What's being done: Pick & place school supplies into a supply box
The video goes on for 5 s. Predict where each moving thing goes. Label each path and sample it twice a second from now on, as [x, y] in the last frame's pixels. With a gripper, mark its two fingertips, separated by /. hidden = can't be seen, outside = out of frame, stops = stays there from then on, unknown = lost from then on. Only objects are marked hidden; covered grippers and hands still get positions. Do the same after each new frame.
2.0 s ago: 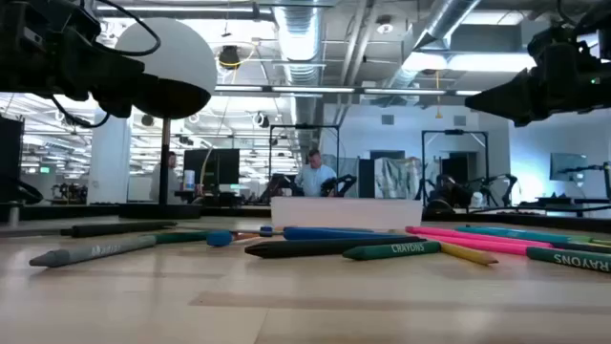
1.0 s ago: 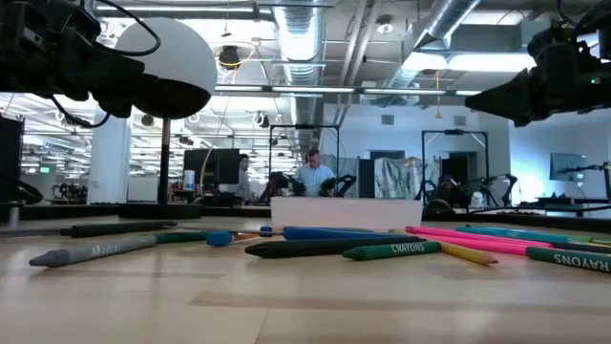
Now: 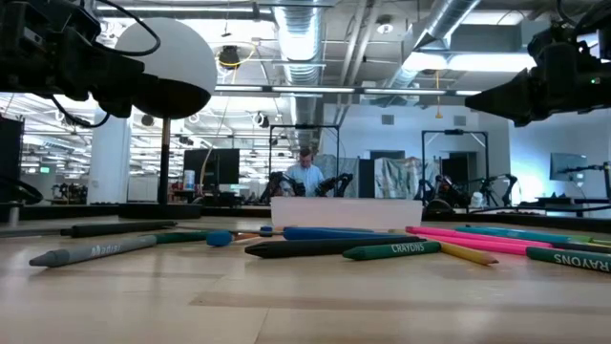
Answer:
robot's left gripper: [157, 82]/[144, 71] [157, 82]/[144, 71] [157, 82]/[144, 71] [160, 78]/[149, 68] [160, 73]/[149, 58] [160, 82]/[150, 71] outside outside [227, 8]/[214, 0] [149, 95]/[136, 103] [68, 150]/[54, 158]
robot's right gripper: [465, 104]/[465, 104] [465, 104]/[465, 104] [465, 104]/[465, 104] [465, 105]/[465, 105] [465, 101]/[465, 101] [465, 94]/[465, 94] outside outside outside [473, 4]/[473, 4] [479, 19]/[479, 19]

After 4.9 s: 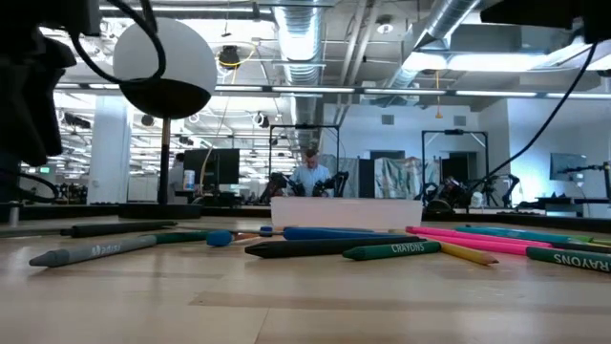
gray pen: [38, 232] [38, 232] [44, 231] [49, 231] [66, 216] [89, 192] [172, 178] [269, 166] [327, 159] hidden hidden
black pen: [119, 228] [119, 228] [140, 229] [161, 229] [170, 229] stops
robot's left gripper: [56, 155]/[40, 164] [43, 209]/[32, 219] [36, 242]/[27, 248] [31, 252]/[30, 253] [33, 252]/[33, 252] [81, 200]/[81, 200] [220, 163]/[220, 164] [311, 132]/[311, 132] [344, 165]/[344, 165] [341, 191]/[345, 195] [326, 156]/[326, 161]
robot's right gripper: [481, 18]/[481, 18] [480, 16]/[480, 16] [479, 21]/[479, 21] [478, 23]/[478, 23] [478, 23]/[478, 23] [478, 24]/[478, 24] [478, 24]/[478, 24] [475, 28]/[475, 28] [459, 49]/[459, 49] [459, 59]/[459, 59] [493, 140]/[493, 140]

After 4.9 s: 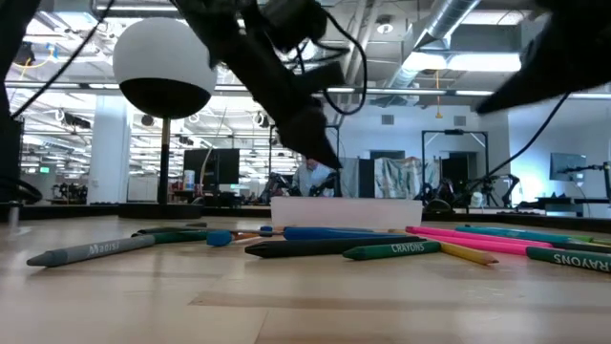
lime green pen: [579, 239] [579, 239] [579, 239] [579, 239] [579, 239] [583, 238] [543, 203] [488, 158] [380, 152] [356, 158] [355, 166]
robot's left gripper: [338, 162]/[340, 167] [272, 114]/[271, 117] [216, 115]/[213, 118] [211, 116]/[207, 120] [214, 112]/[211, 116] [214, 113]/[211, 116] [213, 113]/[211, 116] [210, 117]/[208, 120] [203, 124]/[202, 126] stops
robot's right gripper: [482, 118]/[482, 118] [519, 187]/[518, 187] [560, 187]/[561, 190] outside outside [594, 251]/[594, 251] [559, 228]/[559, 227] [470, 155]/[470, 155] [359, 149]/[359, 148] [347, 161]/[347, 160] [351, 168]/[353, 166]

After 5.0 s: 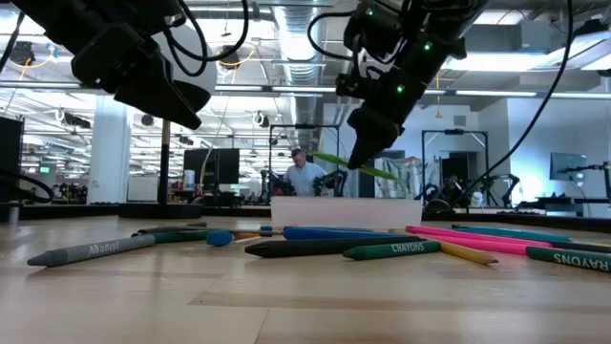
black pen: [170, 229] [170, 229] [170, 229] [170, 229] [168, 229] [166, 229] [128, 230] [118, 229] stops
robot's left gripper: [201, 125]/[200, 126] [194, 142]/[194, 141] [192, 193]/[195, 194] [200, 202]/[206, 200] [191, 208]/[202, 205] [180, 235]/[190, 236] [133, 239]/[134, 242] [116, 243]/[108, 245] [123, 242]/[115, 244] [111, 243]/[102, 246] [108, 244]/[104, 245]
robot's right gripper: [351, 168]/[353, 166] [340, 157]/[344, 153] [354, 113]/[358, 107] [428, 51]/[433, 46] [488, 18]/[491, 18] [513, 3]/[512, 6] [513, 17]/[512, 19] stops

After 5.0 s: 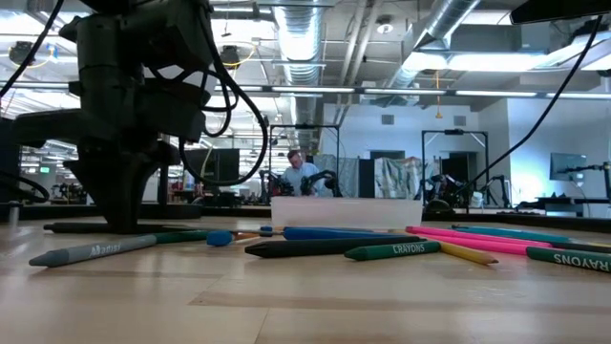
black pen: [119, 228] [126, 228] [132, 228] [165, 211] [249, 164] [314, 140] [327, 164] hidden hidden hidden hidden
robot's left gripper: [108, 244]/[104, 245] [123, 242]/[121, 243] [132, 241]/[131, 242] [168, 226]/[168, 226] [259, 155]/[259, 156] [321, 126]/[322, 125] [335, 165]/[336, 165] [330, 168]/[334, 171] [306, 145]/[305, 147] [237, 148]/[230, 155] [211, 127]/[204, 137]
robot's right gripper: [513, 19]/[512, 20] [514, 20]/[512, 20] [514, 20]/[512, 21] [514, 21]/[512, 21] [515, 23]/[513, 23] [515, 22]/[513, 23] [505, 30]/[505, 30] [485, 69]/[488, 66] [484, 132]/[489, 132] [492, 165]/[497, 168] [518, 232]/[523, 230]

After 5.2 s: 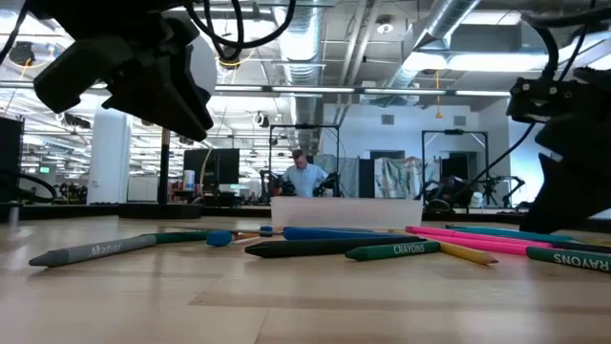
yellow pen: [554, 239] [554, 239] [554, 239] [548, 238] [526, 220] [438, 167] [352, 166] [352, 180] hidden hidden hidden
robot's left gripper: [210, 128]/[204, 137] [210, 128]/[204, 138] [200, 136]/[194, 145] [196, 138]/[188, 148] [185, 144]/[178, 154] [177, 152]/[171, 163] [155, 176]/[149, 188] [155, 176]/[150, 188] [157, 185]/[151, 196] [187, 193]/[180, 199] [274, 178]/[268, 181]
robot's right gripper: [522, 239]/[527, 236] [541, 255]/[546, 251] [541, 256]/[541, 255] [528, 246]/[528, 245] [509, 217]/[509, 217] [427, 168]/[427, 167] [346, 170]/[347, 170] [348, 181]/[349, 180] [339, 172]/[343, 168] [345, 158]/[348, 152] [415, 137]/[416, 130]

